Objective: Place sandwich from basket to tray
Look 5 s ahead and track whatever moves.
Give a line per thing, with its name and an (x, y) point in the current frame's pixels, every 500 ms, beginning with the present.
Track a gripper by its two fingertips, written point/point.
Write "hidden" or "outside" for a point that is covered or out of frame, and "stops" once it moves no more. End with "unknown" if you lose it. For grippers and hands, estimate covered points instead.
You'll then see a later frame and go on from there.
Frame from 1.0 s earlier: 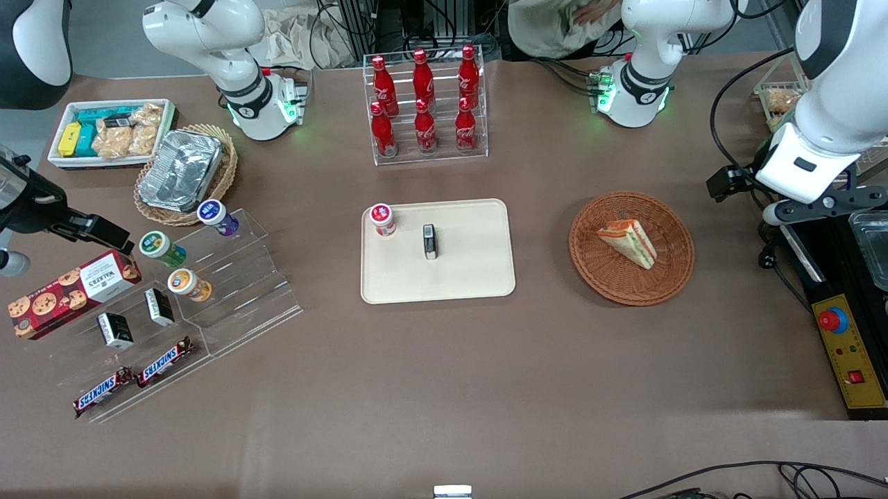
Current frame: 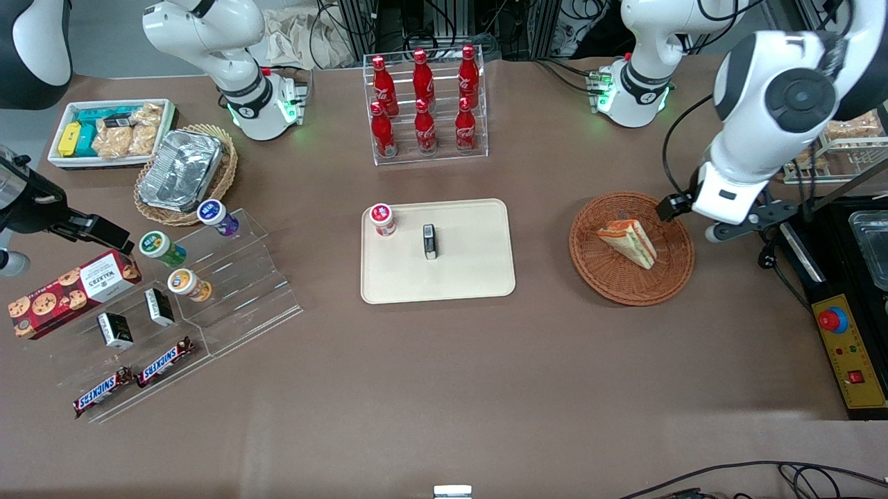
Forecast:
wrapped triangular sandwich: (629, 243) (629, 243) (629, 243) (629, 243) (632, 243) (646, 242) (658, 224) (599, 219) (548, 229) (524, 242) (504, 252)
gripper: (670, 218)/(714, 201) (641, 229)/(672, 206) (627, 241)/(650, 215) (617, 246)/(639, 221) (622, 243)/(632, 233) (644, 238)/(651, 231) (664, 215)/(671, 211) (592, 198)/(599, 195) (538, 206)/(545, 204) (511, 224)/(518, 222) (485, 237)/(491, 236)

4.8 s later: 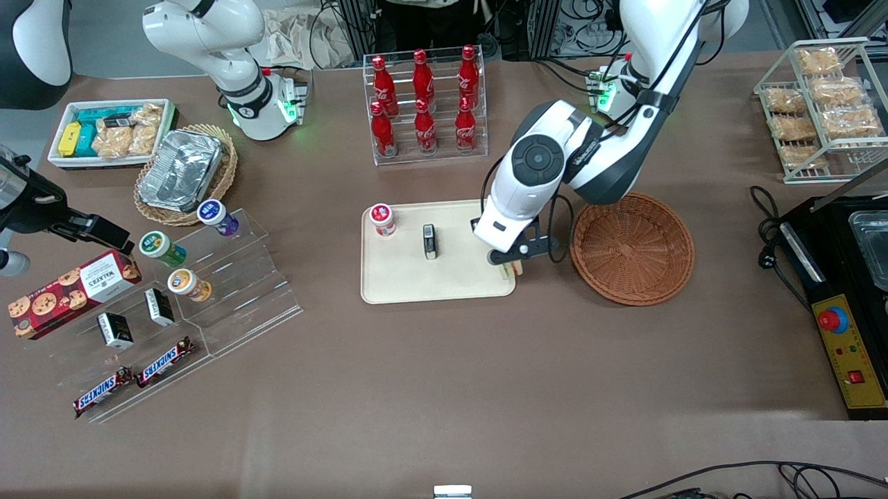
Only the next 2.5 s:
wrapped triangular sandwich: (509, 249) (496, 255) (486, 259) stops
gripper: (496, 233)/(502, 231) (470, 239)/(476, 238) (479, 242)/(487, 241) (485, 253)/(519, 250) (572, 244)/(617, 245) (673, 221)/(723, 218)

